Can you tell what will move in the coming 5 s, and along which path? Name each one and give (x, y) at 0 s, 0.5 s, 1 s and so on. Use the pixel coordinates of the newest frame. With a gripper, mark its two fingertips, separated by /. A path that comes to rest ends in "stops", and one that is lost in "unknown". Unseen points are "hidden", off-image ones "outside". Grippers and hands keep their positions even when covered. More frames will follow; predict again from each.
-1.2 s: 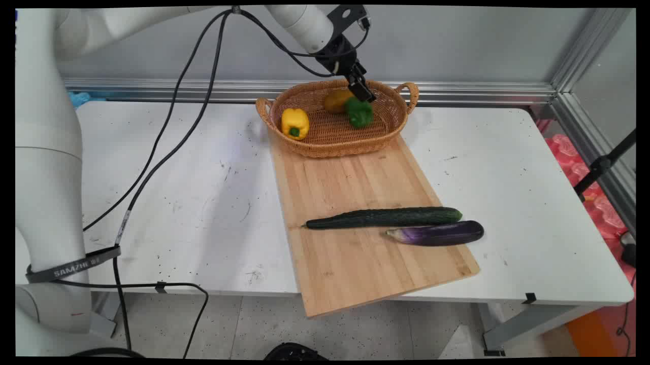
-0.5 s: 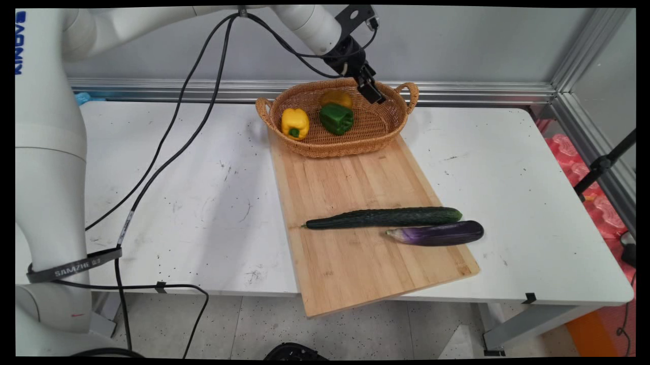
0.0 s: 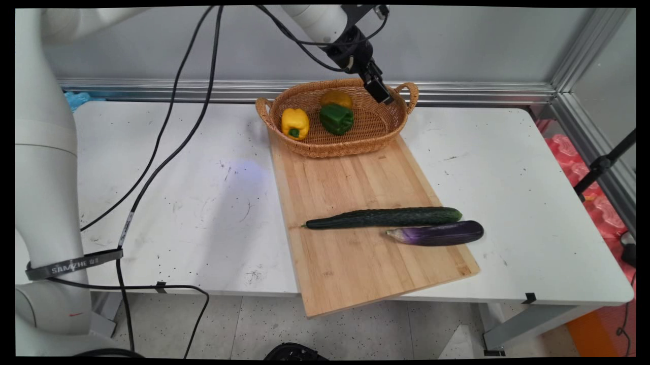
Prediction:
long green cucumber: (386, 217) (386, 217) (386, 217) (386, 217) (386, 217) (386, 217) (386, 217) (387, 215) (387, 213) (388, 210) (393, 185)
black robot gripper: (389, 102)/(380, 83) (382, 126)/(373, 103) (367, 159)/(361, 131) (356, 190)/(354, 160) (345, 219)/(349, 189) (349, 229)/(353, 197) (356, 234)/(355, 205) (360, 230)/(358, 206) (363, 226)/(361, 206) (366, 221)/(364, 205) (370, 196)/(368, 181)

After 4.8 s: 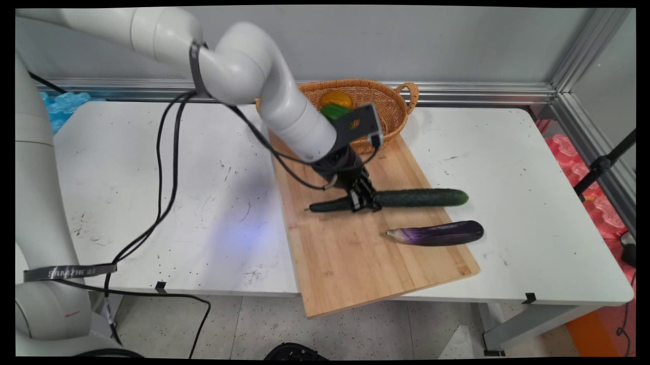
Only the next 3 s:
long green cucumber: (392, 199) (394, 164) (385, 122) (380, 117) (374, 113) (374, 113) (375, 119)
black robot gripper: (369, 210)/(367, 195) (371, 174)/(369, 159) (365, 129)/(362, 117) (360, 125)/(357, 113) (356, 122)/(353, 109) (355, 123)/(352, 110) (357, 128)/(354, 108)

